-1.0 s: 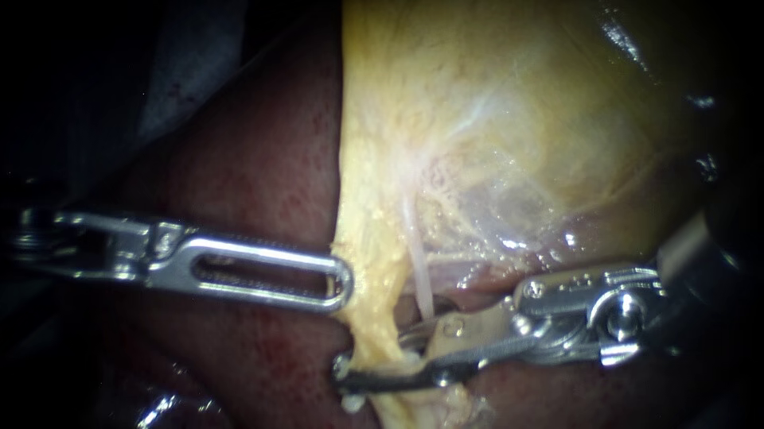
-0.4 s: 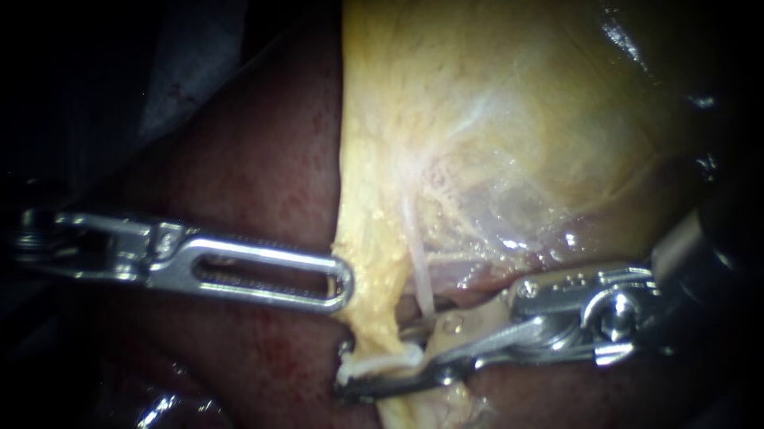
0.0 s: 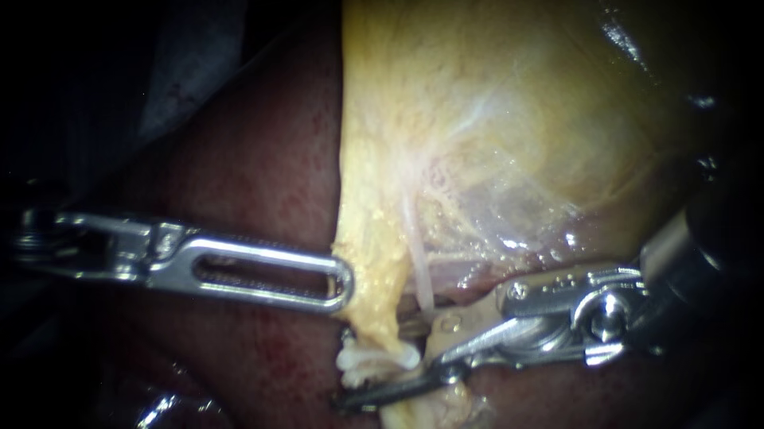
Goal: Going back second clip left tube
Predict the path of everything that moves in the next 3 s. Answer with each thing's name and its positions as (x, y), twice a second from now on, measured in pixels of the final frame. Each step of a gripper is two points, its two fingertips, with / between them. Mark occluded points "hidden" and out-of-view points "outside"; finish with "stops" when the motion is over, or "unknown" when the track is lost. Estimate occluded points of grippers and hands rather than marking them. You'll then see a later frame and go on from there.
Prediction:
white surgical clip: (378, 356) (381, 354) (376, 362) (380, 360) (382, 359) (391, 363) (399, 366)
white surgical clip: (378, 375) (381, 372) (381, 381) (383, 380) (386, 380) (393, 384) (401, 389)
yellowish tissue tube: (376, 327) (377, 325) (375, 329) (376, 328) (379, 328) (392, 329) (404, 331)
left gripper: (353, 287)/(346, 280) (353, 287)/(346, 280) (353, 287)/(346, 280) (353, 287)/(346, 280) (356, 287)/(349, 280) (375, 290)/(368, 283) (394, 294)/(387, 286)
right gripper: (349, 336)/(335, 403) (353, 334)/(340, 403) (338, 342)/(330, 416) (358, 332)/(347, 405) (429, 302)/(420, 380) (483, 268)/(481, 348) (538, 234)/(542, 316)

